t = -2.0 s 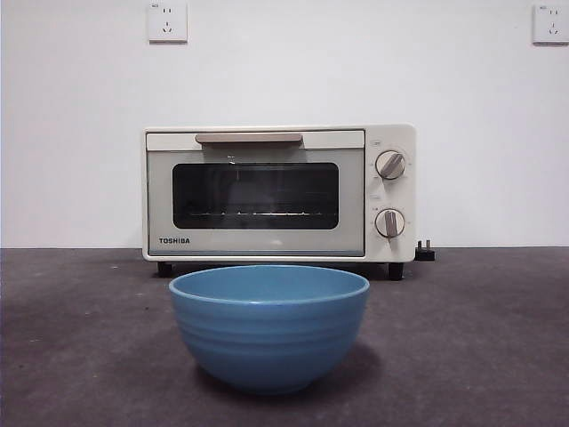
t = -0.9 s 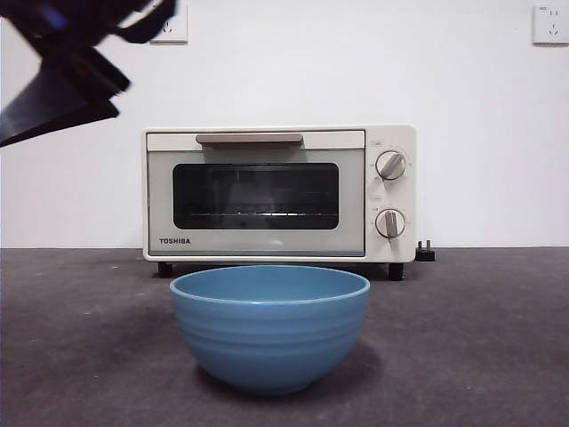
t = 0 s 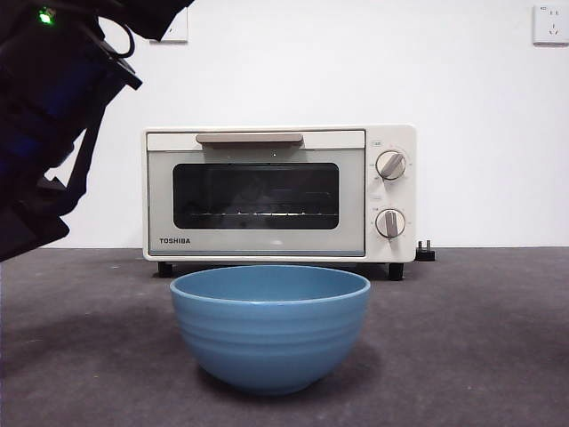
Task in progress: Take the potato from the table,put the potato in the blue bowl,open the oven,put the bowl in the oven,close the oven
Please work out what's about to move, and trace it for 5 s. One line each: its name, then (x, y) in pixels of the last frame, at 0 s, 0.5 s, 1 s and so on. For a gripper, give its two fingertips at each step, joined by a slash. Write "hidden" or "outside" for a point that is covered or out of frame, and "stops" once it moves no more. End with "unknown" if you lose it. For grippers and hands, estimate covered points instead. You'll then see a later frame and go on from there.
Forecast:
brown potato: hidden hidden (14, 236) (223, 142) (369, 124) (281, 235) (270, 257) (269, 305) (264, 306) stops
left gripper: outside outside (8, 218)/(22, 229) (189, 141)/(262, 137) (331, 119)/(429, 111) (241, 237)/(329, 233) (227, 257)/(317, 254) (194, 210)/(282, 223) (171, 102)/(192, 102) (215, 106)/(219, 103) (227, 130)/(232, 128)

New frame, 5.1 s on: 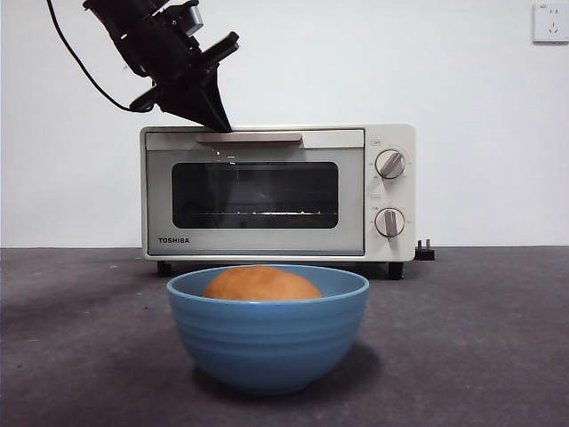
oven door with glass window: (255, 193) (254, 193) (252, 194) (250, 195) (244, 212) (242, 226) (240, 236) (235, 265) stops
left gripper: (226, 133)/(231, 132) (226, 136)/(232, 134) (208, 140)/(213, 138) (206, 145)/(212, 143) (231, 191)/(238, 189) (211, 227)/(219, 225) (201, 236)/(209, 235) (166, 217)/(176, 215) outside outside outside
right gripper: outside outside outside outside outside outside outside outside (534, 11)/(545, 18) (457, 102)/(496, 116) (338, 244)/(422, 267)

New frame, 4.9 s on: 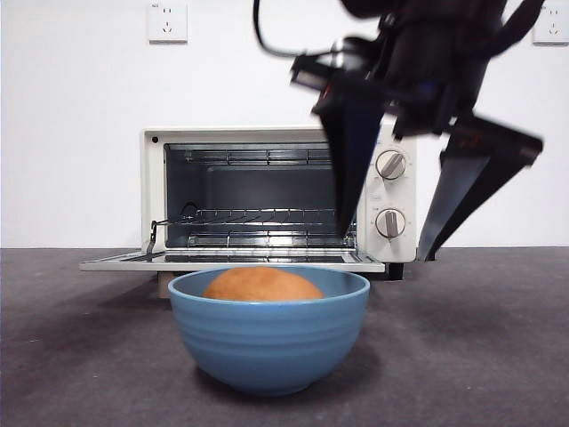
brown potato: (261, 307) (262, 307) (281, 293) (245, 166) (287, 153) (304, 173) (315, 175) (303, 186) (291, 185) (286, 186) (286, 186)
blue bowl: (269, 327) (270, 327) (283, 313) (247, 178) (274, 159) (293, 181) (310, 184) (301, 194) (297, 195) stops
right gripper: (341, 238)/(422, 261) (315, 292)/(416, 313) (364, 301)/(374, 301) (320, 183)/(327, 188) (326, 164)/(331, 167) (333, 181)/(338, 185) (341, 183)/(346, 187) (332, 190)/(339, 194) (322, 170)/(339, 177) (330, 128)/(352, 134) (325, 32)/(334, 33)

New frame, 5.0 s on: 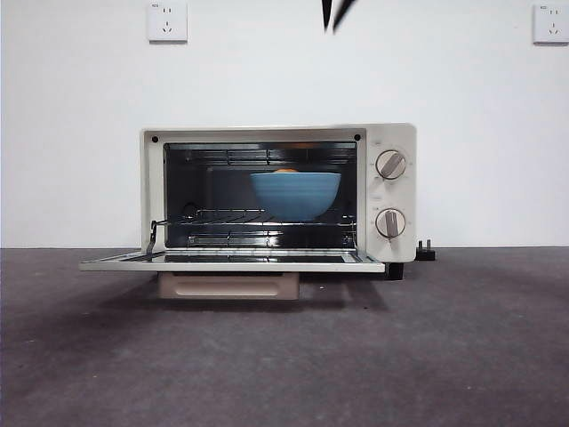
blue bowl: (295, 195) (295, 195) (295, 195) (295, 195) (295, 195) (296, 193) (297, 185) (298, 182) (298, 188) stops
oven door with glass window: (235, 265) (235, 265) (235, 265) (235, 265) (235, 265) (235, 262) (243, 225) (252, 194) stops
left gripper: outside (4, 51)/(14, 44) (55, 112)/(66, 105) (78, 201)/(87, 196) (81, 281)/(88, 276) (90, 290)/(96, 285) (121, 243)/(125, 240) (151, 157)/(155, 153) (150, 149)/(154, 146) (79, 66)/(86, 62) outside

